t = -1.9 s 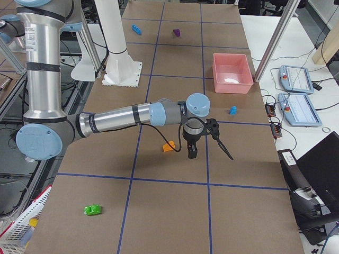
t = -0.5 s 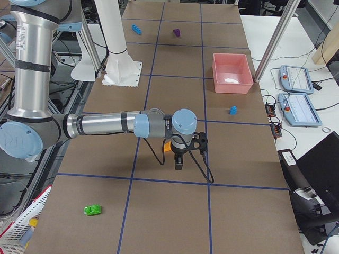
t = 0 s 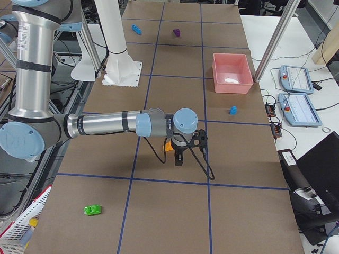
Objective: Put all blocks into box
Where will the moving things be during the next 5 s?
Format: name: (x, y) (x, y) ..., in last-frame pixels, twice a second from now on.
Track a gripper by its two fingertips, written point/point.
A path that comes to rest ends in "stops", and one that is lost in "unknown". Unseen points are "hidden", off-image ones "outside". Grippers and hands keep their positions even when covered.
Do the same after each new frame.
orange block: (169, 147) (169, 147) (169, 147) (169, 147) (168, 147) (173, 139) (186, 120) (204, 90) (218, 70) (225, 66) (228, 67)
robot's left gripper: outside/(188, 1) outside/(188, 0) outside/(188, 0) outside/(188, 0) outside/(188, 0) outside/(188, 3) (189, 11)/(186, 15) (188, 19)/(181, 23) (186, 23)/(178, 26) (183, 27)/(175, 29) (181, 30)/(173, 31)
robot's right gripper: (177, 142)/(178, 159) (176, 140)/(180, 155) (174, 137)/(180, 150) (171, 137)/(178, 150) (170, 141)/(175, 153) (169, 142)/(170, 147) (185, 121)/(186, 126) (212, 82)/(212, 86) (224, 65)/(223, 68) (230, 65)/(228, 68) (230, 63)/(227, 70)

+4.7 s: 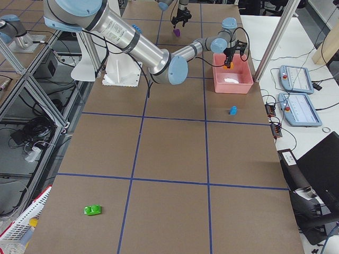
orange block: (228, 65) (227, 69) (226, 73) hidden hidden hidden (225, 75) stops
purple block: (177, 32) (177, 32) (177, 32) (180, 33) (189, 35) (209, 45) (228, 54) (228, 61) (227, 68) stops
robot's left gripper: (182, 28)/(174, 30) (181, 31)/(173, 33) (180, 33)/(174, 34) (182, 32)/(179, 33) (195, 37)/(193, 39) (214, 44)/(212, 46) (231, 52)/(231, 54) (233, 49)/(234, 54) (225, 45)/(227, 50) (209, 35)/(209, 40) (191, 24)/(188, 29)
robot's right gripper: (230, 66)/(228, 70) (232, 57)/(228, 67) (237, 67)/(233, 78) (234, 87)/(231, 99) (216, 110)/(214, 124) (197, 138)/(197, 153) (171, 162)/(172, 180) (134, 180)/(135, 199) (99, 195)/(98, 215) (89, 203)/(87, 223) (90, 202)/(88, 222)

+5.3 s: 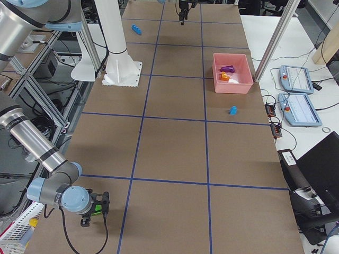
green block: (94, 210) (101, 207) (107, 204) (139, 182) (168, 148) (195, 112) (222, 76) (230, 67) (233, 67) (237, 71) (243, 79)
long blue block: (137, 30) (137, 30) (137, 30) (137, 30) (137, 30) (137, 30) (137, 30) hidden hidden hidden (168, 36)
robot's left gripper: (185, 20)/(182, 26) (179, 18)/(175, 23) (169, 18)/(164, 22) (159, 22)/(152, 25) (149, 26)/(142, 29) (145, 29)/(138, 31) (142, 30)/(135, 32) (140, 31)/(137, 32) (140, 31)/(138, 32) (146, 34)/(144, 34) (172, 37)/(170, 38)
robot's right gripper: (91, 199)/(89, 219) (93, 202)/(92, 215) (102, 201)/(102, 209) (134, 181)/(133, 188) (193, 133)/(193, 139) (216, 83)/(216, 88) (228, 66)/(227, 70) (234, 64)/(233, 68) (235, 64)/(234, 68) (232, 63)/(229, 70) (236, 66)/(232, 77)

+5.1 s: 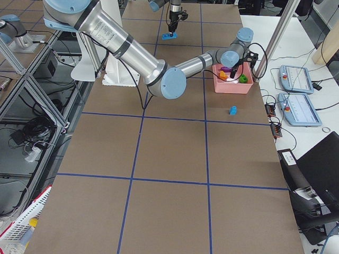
long blue block: (169, 36) (198, 41) (226, 45) (235, 61) (232, 74) (233, 75) (233, 76) (234, 77) (234, 77) (234, 77) hidden
small blue block: (233, 111) (233, 111) (233, 111) (233, 111) (236, 108) (241, 100) (245, 93) (238, 74) (235, 73) (235, 80) hidden
robot's left gripper: (180, 36)/(178, 38) (211, 37)/(210, 38) (237, 41)/(237, 43) (242, 46)/(242, 50) (242, 41)/(242, 46) (237, 26)/(237, 30) (225, 12)/(223, 17) (216, 3)/(213, 8) (204, 0)/(201, 5) (198, 0)/(196, 5) (198, 0)/(195, 5)
robot's right gripper: (237, 73)/(233, 84) (238, 98)/(236, 109) (236, 103)/(234, 113) (234, 103)/(233, 114) (233, 106)/(231, 115) (233, 110)/(233, 114) (243, 93)/(243, 97) (237, 70)/(236, 73) (233, 68)/(230, 72) (234, 62)/(229, 71) (223, 98)/(221, 110)

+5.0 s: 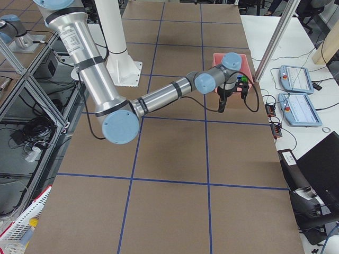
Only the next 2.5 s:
robot's right gripper: (223, 98)/(221, 110) (198, 146)/(199, 163) (183, 161)/(186, 180) stops

